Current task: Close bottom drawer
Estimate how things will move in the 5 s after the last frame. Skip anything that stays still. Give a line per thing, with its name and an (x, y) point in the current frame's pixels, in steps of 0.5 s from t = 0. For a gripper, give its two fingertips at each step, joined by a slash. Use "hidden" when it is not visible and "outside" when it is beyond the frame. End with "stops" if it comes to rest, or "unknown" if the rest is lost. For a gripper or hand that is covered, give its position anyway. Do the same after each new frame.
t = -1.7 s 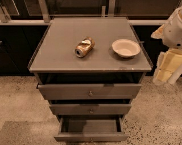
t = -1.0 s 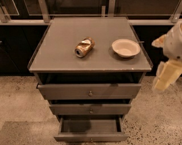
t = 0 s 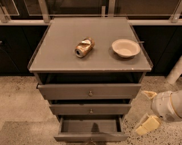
white gripper with yellow fingers: (142, 92)/(136, 133) (140, 106)/(136, 138) (139, 120)/(136, 142) (138, 130)/(137, 144) (139, 135)/(137, 144) (139, 139)/(138, 144) (139, 142)/(138, 144) (139, 143)/(138, 144) (137, 144)/(137, 144) (130, 144)/(131, 144) (121, 142)/(122, 144)

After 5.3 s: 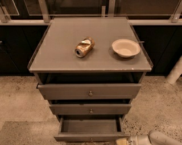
gray drawer with metal knob: (91, 128) (91, 128) (91, 128) (91, 127) (91, 126) (91, 124) (91, 122) (91, 121) (91, 120) stops
white gripper with yellow fingers: (116, 141)/(118, 144) (115, 142)/(117, 144) (115, 141)/(117, 144) (113, 139)/(114, 142) (110, 138)/(111, 140) (108, 134)/(109, 136) (107, 130)/(107, 132) (105, 126)/(106, 129) (105, 124)/(105, 127) stops

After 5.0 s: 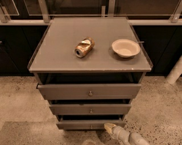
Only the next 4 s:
white gripper with yellow fingers: (104, 124)/(105, 127) (105, 125)/(106, 127) (104, 125)/(105, 127) (103, 124)/(104, 126) (103, 123)/(104, 125) (104, 123)/(105, 125) (111, 124)/(112, 127) (110, 125)/(113, 126) (108, 128)/(116, 123)

